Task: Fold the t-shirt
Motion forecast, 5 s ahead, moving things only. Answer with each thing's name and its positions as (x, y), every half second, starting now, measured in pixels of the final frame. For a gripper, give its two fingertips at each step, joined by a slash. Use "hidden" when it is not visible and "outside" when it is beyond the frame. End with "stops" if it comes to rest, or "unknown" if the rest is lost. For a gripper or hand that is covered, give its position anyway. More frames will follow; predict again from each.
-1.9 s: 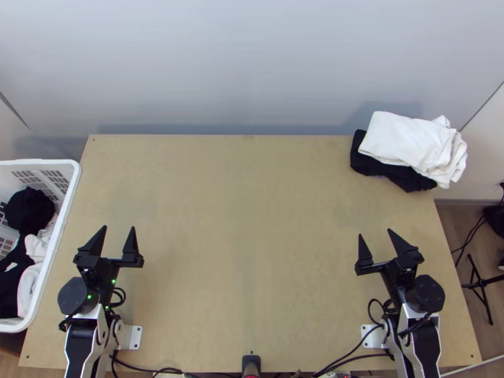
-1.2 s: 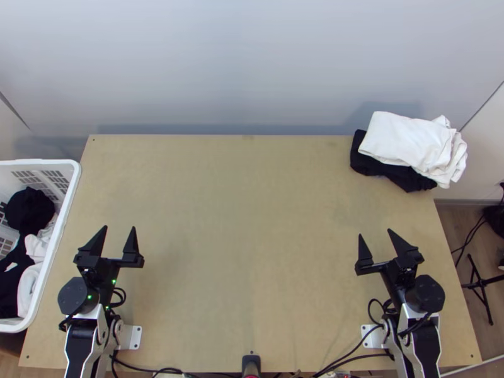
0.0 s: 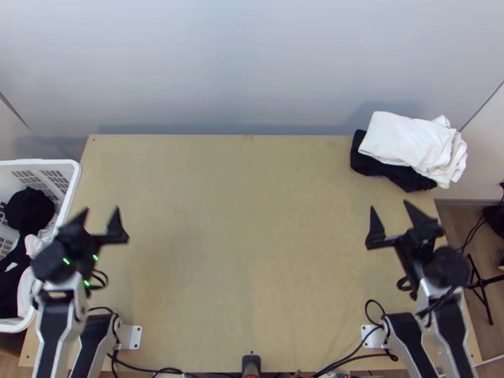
black t-shirt with blue print: (26, 214) (26, 214) (26, 214) (26, 214) (26, 214) (26, 214) (26, 214) (26, 214) (23, 212) (14, 205) (14, 190)
robot's left gripper: (92, 207)/(123, 207) (71, 161)/(104, 159) (82, 137)/(116, 135) (47, 152)/(80, 145) (2, 172)/(33, 163) outside/(20, 178) (15, 191)/(40, 184) (23, 194)/(45, 189) (15, 182)/(15, 182) outside outside
robot's right gripper: (368, 206)/(403, 199) (367, 157)/(405, 150) (329, 131)/(364, 121) (279, 139)/(310, 124) (254, 151)/(283, 133) (250, 160)/(279, 141) (254, 164)/(282, 144) (254, 166)/(282, 146) stops

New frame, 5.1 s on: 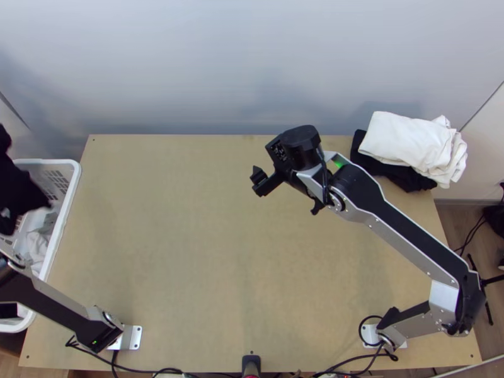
black t-shirt with blue print: (14, 187) (21, 180) (19, 191) (73, 154) (159, 169) (235, 187) (298, 200) (322, 212) (251, 214) (221, 209) (199, 202)
robot's left gripper: outside outside outside (54, 80)/(54, 80) (154, 109)/(154, 109) (243, 141)/(243, 141) (336, 135)/(336, 135) (326, 130)/(326, 130) (210, 148)/(210, 148) (147, 160)/(147, 160) (102, 162)/(127, 167)
robot's right gripper: (252, 168)/(280, 145) (256, 166)/(285, 143) (260, 165)/(290, 143) (278, 159)/(310, 139) (302, 159)/(335, 142) (324, 171)/(357, 158) (355, 180)/(389, 175) (363, 181)/(396, 178) (354, 179)/(385, 175) (331, 195)/(361, 188) (314, 219)/(341, 210)

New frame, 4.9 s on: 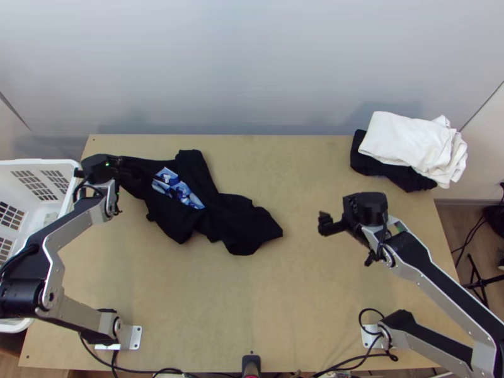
black t-shirt with blue print: (199, 202) (198, 202) (198, 201) (200, 200) (203, 198) (214, 194) (240, 183) (242, 184) (238, 188) (234, 192) (233, 193)
robot's left gripper: (107, 161)/(126, 165) (113, 177)/(143, 183) (115, 201)/(145, 208) (111, 206)/(142, 211) (112, 209)/(143, 215) (120, 210)/(150, 218) (150, 216)/(176, 233) (167, 217)/(190, 237) (169, 219)/(191, 239) (160, 209)/(185, 226) (155, 207)/(181, 223)
robot's right gripper: (318, 212)/(346, 204) (296, 237)/(319, 226) (268, 243)/(289, 231) (266, 235)/(278, 228) (271, 206)/(272, 205) (278, 148)/(278, 148) (302, 94)/(302, 94) (287, 94)/(288, 94) (287, 87)/(287, 87) (274, 116)/(277, 115) (270, 131)/(295, 126)

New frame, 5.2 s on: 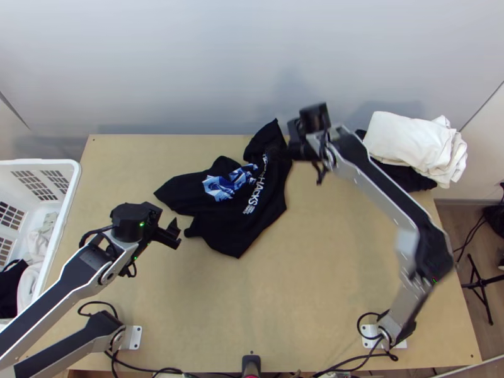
black t-shirt with blue print: (232, 194) (232, 194) (232, 194) (232, 194) (232, 193) (234, 189) (244, 182) (266, 168) (275, 165) stops
robot's left gripper: (152, 206)/(179, 221) (144, 210)/(172, 222) (144, 208)/(172, 219) (145, 208)/(173, 219) (145, 207)/(173, 219) (145, 205)/(173, 217) (157, 196)/(184, 210) (170, 193)/(196, 209) (192, 212)/(212, 232) (206, 205)/(221, 226) (195, 191)/(204, 201)
robot's right gripper: (263, 156)/(288, 149) (254, 242)/(276, 228) (243, 261)/(264, 248) (232, 253)/(253, 242) (237, 242)/(242, 240) (244, 224)/(245, 223) (276, 175)/(276, 175) (335, 116)/(335, 116) (337, 113)/(338, 113) (335, 117)/(335, 117) (338, 117)/(338, 117)

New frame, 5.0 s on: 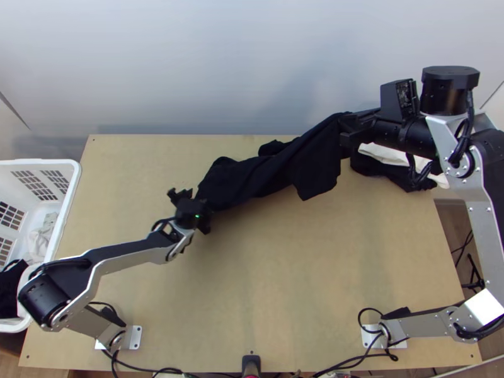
black t-shirt with blue print: (275, 165) (271, 158) (268, 152) (268, 152) (271, 155) (278, 165) (263, 203) (254, 227) (254, 225) (239, 221) (235, 207)
robot's left gripper: (195, 191)/(204, 201) (173, 177)/(173, 177) (144, 145)/(144, 145) (91, 112)/(91, 112) (93, 120)/(93, 120) (25, 112)/(25, 112) outside outside (122, 159)/(122, 159) (141, 147)/(141, 147) (147, 128)/(147, 128)
robot's right gripper: (338, 117)/(338, 117) (339, 117)/(340, 117) (356, 96)/(356, 96) (421, 51)/(422, 51) (428, 43)/(429, 43) outside outside (500, 150)/(500, 150) (381, 151)/(382, 151) (332, 152)/(333, 152) (324, 136)/(324, 136)

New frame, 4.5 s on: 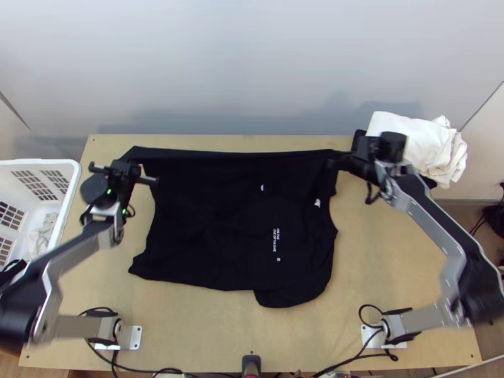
black t-shirt with blue print: (239, 221) (235, 207) (232, 196) (232, 197) (232, 197) (232, 197) (232, 197) (232, 197) (233, 195) (239, 192) (237, 191)
robot's left gripper: (141, 147)/(141, 147) (147, 128)/(147, 128) (138, 123)/(160, 128) (129, 128)/(155, 135) (111, 165)/(138, 173) (100, 184)/(126, 193) (92, 187)/(119, 196) (91, 189)/(119, 197) (92, 189)/(120, 197) (99, 190)/(127, 198) (104, 193)/(131, 202)
robot's right gripper: (332, 152)/(333, 152) (324, 136)/(324, 136) (310, 129)/(329, 129) (309, 147)/(332, 148) (303, 221)/(324, 218) (298, 289)/(316, 276) (288, 284)/(306, 274) (279, 266)/(297, 258) (294, 255)/(295, 255) (313, 235)/(313, 235) (286, 222)/(304, 214)

